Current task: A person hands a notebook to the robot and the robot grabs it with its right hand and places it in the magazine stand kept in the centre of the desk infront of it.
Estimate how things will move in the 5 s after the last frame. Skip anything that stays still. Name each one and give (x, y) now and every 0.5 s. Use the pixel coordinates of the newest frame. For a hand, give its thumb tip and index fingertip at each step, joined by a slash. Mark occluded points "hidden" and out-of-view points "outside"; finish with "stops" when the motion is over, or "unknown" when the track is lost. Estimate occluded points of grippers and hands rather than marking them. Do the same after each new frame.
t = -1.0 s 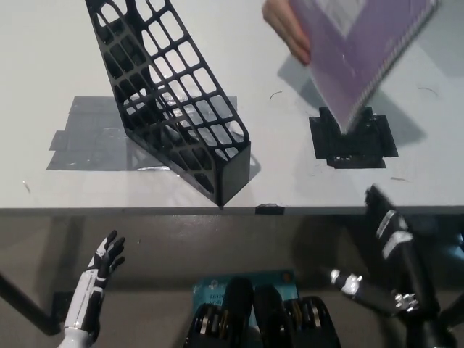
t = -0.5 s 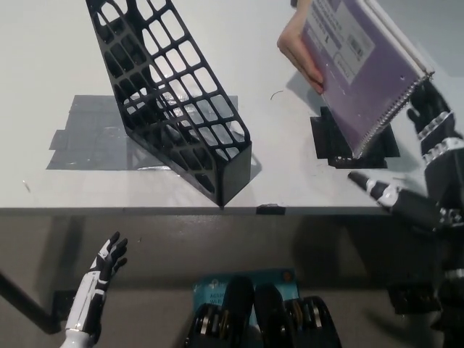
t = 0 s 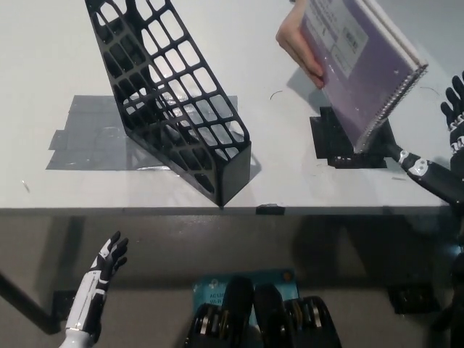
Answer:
purple spiral notebook: (357, 57) (381, 62) (362, 61) (346, 56) (338, 61) (331, 52) (349, 9) (289, 1) (229, 20) (225, 19) (245, 7)
right robot hand: (381, 145)/(463, 72) (362, 119)/(438, 64) (331, 82)/(399, 10) (329, 64)/(376, 38) (325, 69)/(368, 47) (347, 46)/(387, 34) (399, 8)/(436, 6) (337, 0)/(373, 0) (257, 0)/(301, 0) (252, 0)/(294, 0) (280, 0)/(319, 0)
human hand: (331, 36)/(322, 75) (348, 40)/(341, 79) (334, 42)/(324, 80) (316, 43)/(308, 81) (313, 49)/(306, 87) outside outside outside outside outside outside

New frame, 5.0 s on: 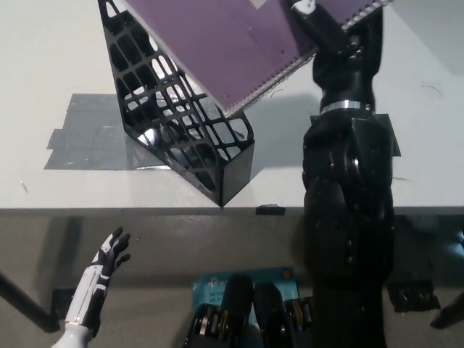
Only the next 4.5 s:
purple spiral notebook: (245, 7) (274, 1) (260, 0) (246, 8) (232, 31) (207, 51) (176, 72) (150, 96) stops
left robot hand: (129, 256)/(121, 228) (129, 257)/(121, 228) (129, 255)/(122, 227) (129, 253)/(122, 224) (130, 249)/(122, 222) (128, 242)/(122, 216) (128, 242)/(121, 216) (128, 244)/(122, 216) (129, 239)/(122, 211) (132, 245)/(127, 218)
right robot hand: (280, 0)/(319, 0) (312, 0)/(349, 0) (297, 0)/(335, 0) (276, 0)/(314, 0) (250, 6)/(289, 2) (216, 22)/(256, 13) (191, 49)/(244, 9) (189, 43)/(255, 0) (234, 18)/(336, 0) (305, 160)/(369, 82)

